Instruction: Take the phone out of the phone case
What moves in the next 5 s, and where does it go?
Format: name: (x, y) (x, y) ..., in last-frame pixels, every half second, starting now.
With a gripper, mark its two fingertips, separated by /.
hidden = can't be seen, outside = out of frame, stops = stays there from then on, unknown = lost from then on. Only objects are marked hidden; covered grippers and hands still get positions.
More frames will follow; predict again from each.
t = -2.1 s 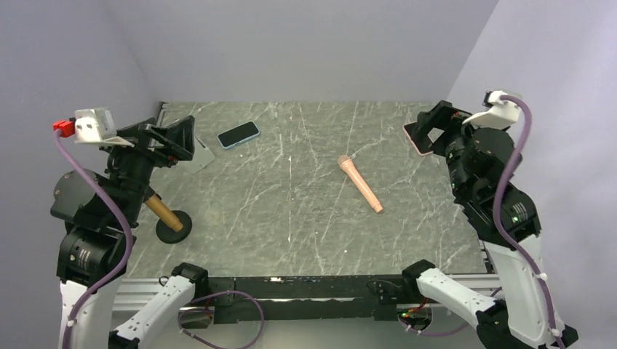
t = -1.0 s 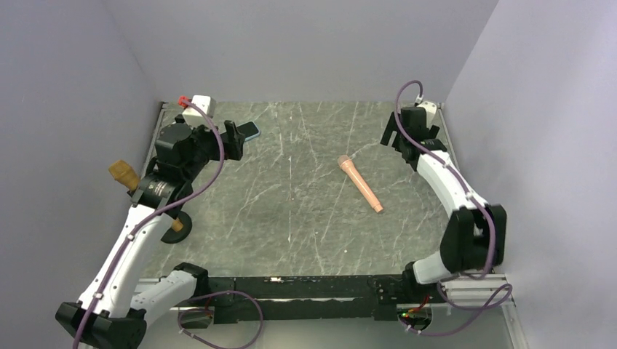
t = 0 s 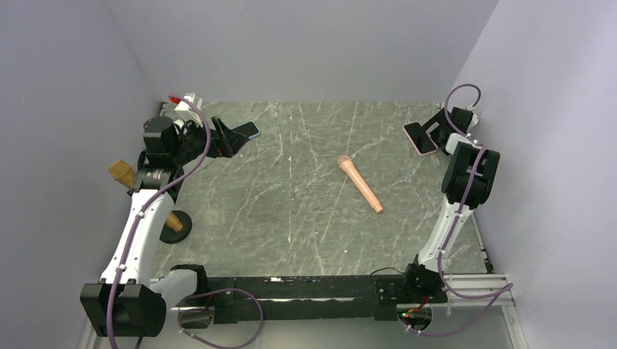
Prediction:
black smartphone: (420, 138) (417, 138) (408, 134) (410, 134) (408, 145) (385, 152) (346, 156) (312, 180) (305, 179) stops
pink phone case: (420, 138) (417, 138) (408, 134) (410, 134) (408, 145) (385, 152) (346, 156) (312, 180) (305, 179) stops
robot's left gripper: (226, 135)/(247, 137) (229, 137)/(249, 138) (230, 139)/(250, 139) (231, 141)/(250, 141) (237, 148)/(258, 148) (258, 143)/(276, 143) (281, 145)/(295, 147) (292, 159)/(306, 161) (302, 171)/(309, 172) (306, 175)/(307, 176) (312, 174)/(313, 175)
robot's right gripper: (424, 128)/(439, 145) (407, 132)/(426, 146) (394, 134)/(415, 144) (404, 131)/(420, 143) (402, 135)/(417, 145) (391, 153)/(406, 164) (334, 158)/(352, 160) (302, 183)/(322, 182) (294, 181)/(315, 180) (288, 187)/(315, 183) (318, 205)/(333, 199)

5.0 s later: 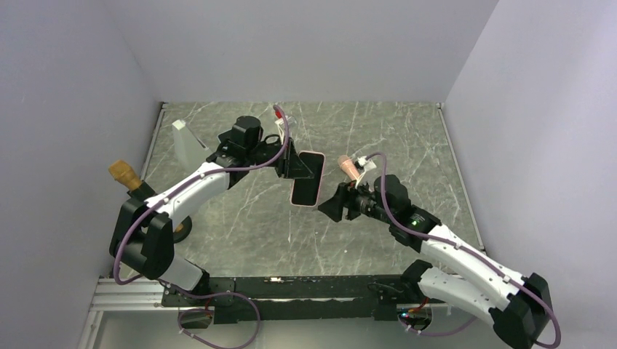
black smartphone: (308, 178) (312, 181) (312, 181) (311, 182) (309, 184) (306, 186) (303, 188) (306, 186) (303, 173) stops
pink phone case: (308, 178) (312, 181) (312, 181) (311, 182) (309, 184) (306, 186) (303, 188) (306, 186) (303, 173) stops
robot's left gripper: (313, 174)/(314, 175) (318, 177)/(318, 178) (319, 177)/(318, 178) (318, 178)/(318, 179) (319, 181)/(318, 182) (318, 181)/(317, 182) (312, 184)/(311, 185) (320, 187)/(319, 188) (309, 158)/(309, 159) (304, 157)/(304, 157) (304, 157)/(303, 157)
robot's right gripper: (318, 207)/(333, 200) (314, 221)/(318, 214) (312, 219)/(314, 212) (312, 218)/(314, 210) (311, 216)/(312, 210) (310, 216)/(310, 214) (302, 222)/(301, 219) (305, 224)/(304, 221) (313, 195)/(315, 193) (306, 200)/(312, 195) (298, 215)/(302, 202)

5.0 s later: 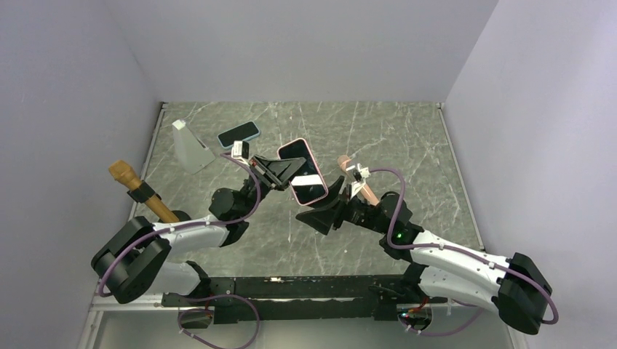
black smartphone: (303, 172) (303, 170) (303, 167) (299, 167) (296, 169) (297, 182) (293, 180) (292, 175) (293, 175) (292, 173) (288, 159)
pink phone case: (303, 172) (303, 170) (303, 167) (299, 167) (296, 169) (297, 182) (293, 180) (292, 175) (293, 175) (292, 173) (288, 159)
robot's left gripper: (306, 158)/(305, 157) (306, 156)/(304, 155) (307, 154)/(306, 154) (305, 156)/(303, 155) (301, 154)/(300, 154) (304, 170)/(304, 170) (298, 168)/(299, 167) (298, 163)/(298, 163) (300, 162)/(301, 162) (301, 163)/(300, 163) (296, 149)/(296, 149)
robot's right gripper: (297, 214)/(301, 200) (299, 203)/(303, 192) (298, 199)/(299, 196) (296, 201)/(297, 198) (296, 202)/(296, 199) (306, 204)/(307, 202) (311, 211)/(311, 203) (307, 211)/(305, 205) (302, 207)/(301, 205) (300, 209)/(299, 206) (304, 192)/(306, 185)

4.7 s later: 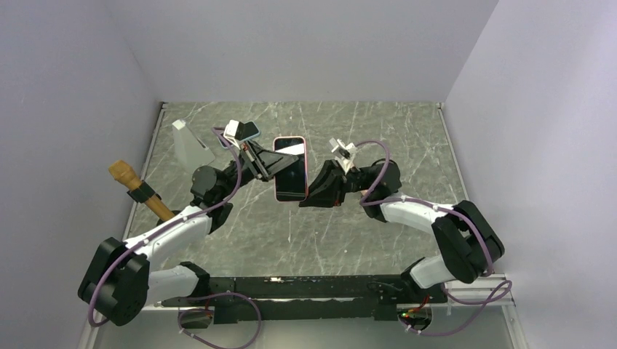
black smartphone: (290, 169) (287, 152) (278, 152) (266, 151) (262, 150) (261, 149) (261, 148) (270, 150) (290, 157) (319, 153) (330, 151)
pink phone case: (290, 169) (287, 152) (278, 152) (266, 151) (262, 150) (261, 149) (261, 148) (270, 150) (290, 157) (319, 153) (330, 151)
robot's left gripper: (299, 157)/(298, 157) (295, 142)/(295, 142) (283, 142)/(283, 141) (269, 140)/(270, 140) (269, 140)/(269, 140) (267, 139)/(267, 139) (269, 139)/(269, 139) (277, 139)/(277, 139) (293, 154)/(296, 154) (298, 160)/(301, 163) (308, 169)/(310, 172)
robot's right gripper: (299, 202)/(297, 199) (311, 190)/(316, 187) (301, 180)/(305, 179) (285, 179)/(287, 178) (277, 178)/(278, 177) (274, 176)/(275, 176) (272, 174)/(273, 174) (272, 174)/(273, 174) (282, 180)/(282, 181) (312, 177)/(312, 177) (323, 172)/(323, 172)

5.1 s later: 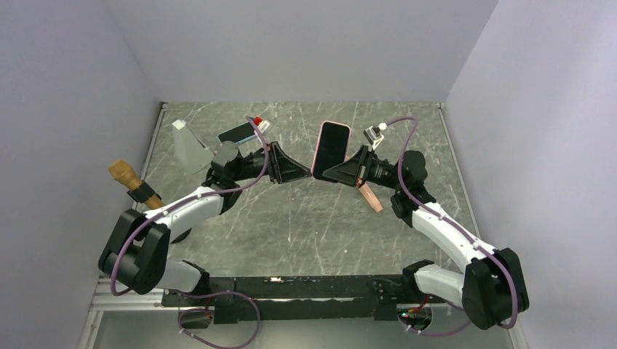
black smartphone: (331, 151) (332, 154) (329, 159) (327, 164) (330, 168) (358, 163) (373, 161) (373, 162) (368, 163) (357, 182) (343, 201)
pink phone case: (331, 151) (332, 154) (327, 156) (322, 159) (314, 161) (313, 182) (330, 189) (338, 193) stops
robot's left gripper: (309, 171)/(311, 173) (312, 174)/(314, 176) (314, 177)/(315, 178) (313, 180)/(313, 181) (299, 172)/(301, 172) (302, 198)/(304, 197) (331, 207)/(332, 205) (338, 210)/(340, 206) (331, 222)/(341, 203) (292, 218)/(308, 201) (240, 181)/(266, 174)
robot's right gripper: (324, 172)/(324, 173) (323, 175)/(323, 175) (321, 178)/(321, 179) (318, 182)/(318, 183) (321, 190)/(321, 190) (345, 183)/(346, 183) (363, 180)/(364, 181) (362, 183)/(363, 183) (357, 183)/(358, 183) (362, 202)/(364, 202) (342, 220)/(343, 220)

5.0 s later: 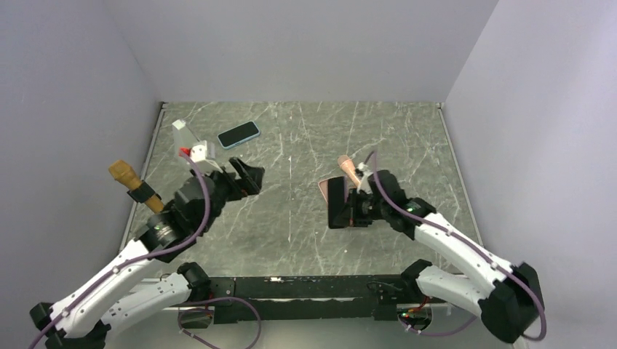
black smartphone: (337, 202) (280, 169) (264, 152) (259, 158) (259, 162) stops
robot's left gripper: (235, 173)/(262, 168) (196, 123)/(234, 124) (197, 136)/(235, 141) (188, 134)/(226, 136) (191, 135)/(229, 137) (196, 136)/(234, 138) (217, 136)/(251, 140) (233, 128)/(259, 132) (227, 118)/(251, 118) (225, 129)/(246, 125) (226, 132)/(246, 123)
robot's right gripper: (335, 222)/(336, 222) (276, 186)/(277, 186) (261, 169)/(262, 169) (253, 172)/(254, 173) (250, 172)/(252, 176) (258, 187)/(274, 201) (278, 198)/(294, 196) (315, 205)/(330, 202) (321, 208)/(335, 204) stops

